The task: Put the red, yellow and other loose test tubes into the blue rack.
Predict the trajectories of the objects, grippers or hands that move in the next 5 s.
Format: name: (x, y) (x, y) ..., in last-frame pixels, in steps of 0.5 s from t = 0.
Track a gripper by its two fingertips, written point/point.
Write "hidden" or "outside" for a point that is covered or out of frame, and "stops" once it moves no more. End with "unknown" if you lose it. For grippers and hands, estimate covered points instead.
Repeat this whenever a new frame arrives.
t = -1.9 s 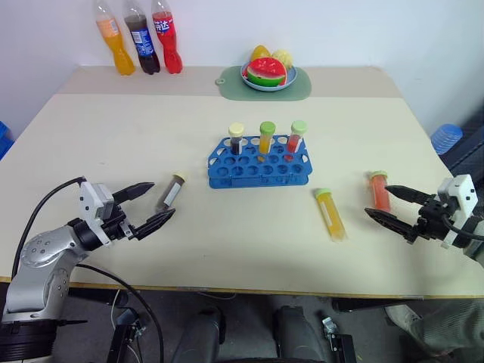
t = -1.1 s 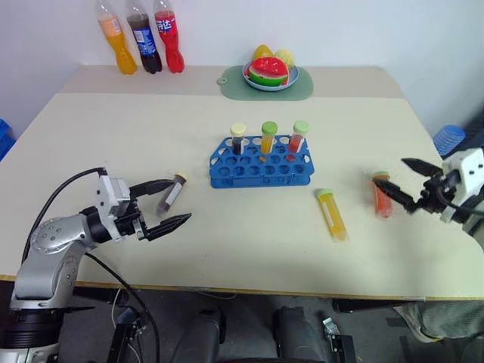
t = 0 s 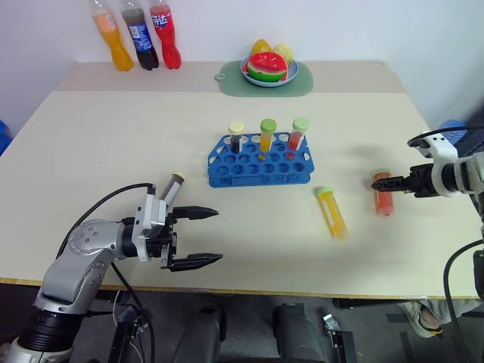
red test tube with green cap: (382, 194) (390, 191) (327, 157) (299, 144) (298, 147) (297, 158) (300, 158) (303, 158) (302, 158) (301, 159) (298, 157)
yellow test tube with green cap: (331, 214) (331, 214) (331, 214) (331, 214) (331, 214) (331, 214) (331, 214) (331, 214) (318, 209) (282, 181) (264, 152)
left gripper: (219, 213)/(223, 256) (226, 212)/(228, 256) (217, 197)/(226, 236) (209, 191)/(222, 227) (208, 189)/(221, 226) (209, 187)/(223, 224) (212, 189)/(226, 225) (215, 190)/(229, 225) (215, 191)/(229, 225) (213, 192)/(226, 226) (202, 200)/(216, 232)
right gripper: (371, 186)/(376, 182) (377, 189)/(386, 183) (317, 154)/(332, 147) (291, 140)/(307, 134) (288, 142)/(304, 135) (285, 153)/(305, 141) (299, 179)/(313, 171) (314, 205)/(322, 201) (303, 205)/(314, 198) (269, 180)/(285, 170) (254, 147)/(270, 141)

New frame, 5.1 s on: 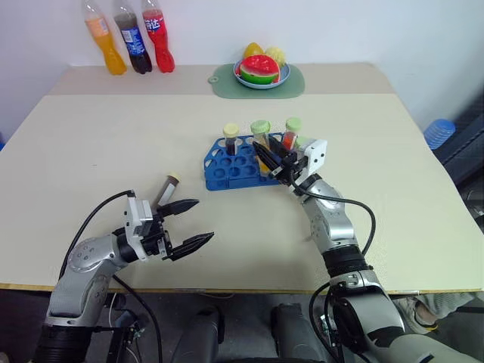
yellow test tube with green cap: (262, 148) (262, 147) (262, 147) (262, 147) (263, 147) (264, 147) (269, 153) (271, 161) stops
dark test tube with cream cap: (167, 194) (167, 194) (167, 194) (167, 194) (167, 194) (167, 194) (167, 194) (167, 194) (166, 195) (165, 195) (177, 184)
left gripper: (200, 201)/(214, 233) (198, 200)/(214, 231) (199, 200)/(215, 231) (192, 191)/(209, 219) (192, 190)/(211, 217) (193, 193)/(212, 220) (191, 190)/(211, 217) (174, 183)/(199, 200) (164, 177)/(182, 183) (175, 176)/(176, 185) (183, 174)/(188, 184)
right gripper: (253, 141)/(268, 136) (252, 139)/(268, 134) (252, 140)/(268, 135) (250, 151)/(274, 137) (250, 153)/(271, 140) (256, 152)/(271, 147) (259, 154)/(276, 147) (268, 172)/(288, 152) (286, 195)/(300, 169) (286, 198)/(300, 170) (283, 200)/(298, 173)

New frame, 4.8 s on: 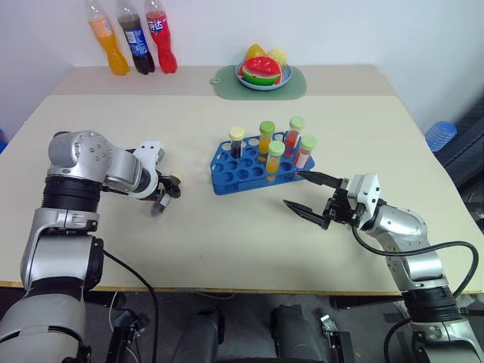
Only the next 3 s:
dark test tube with cream cap: (166, 194) (192, 168) (216, 126) (222, 144) (239, 151) (251, 153) (253, 163)
left gripper: (174, 181)/(178, 194) (197, 163)/(202, 169) (213, 123)/(227, 129) (220, 138)/(231, 144) (238, 145)/(248, 153) (249, 149)/(258, 159) (251, 154)/(265, 168)
right gripper: (283, 200)/(296, 172) (284, 199)/(300, 173) (288, 202)/(306, 178) (293, 208)/(313, 185) (300, 213)/(322, 191) stops

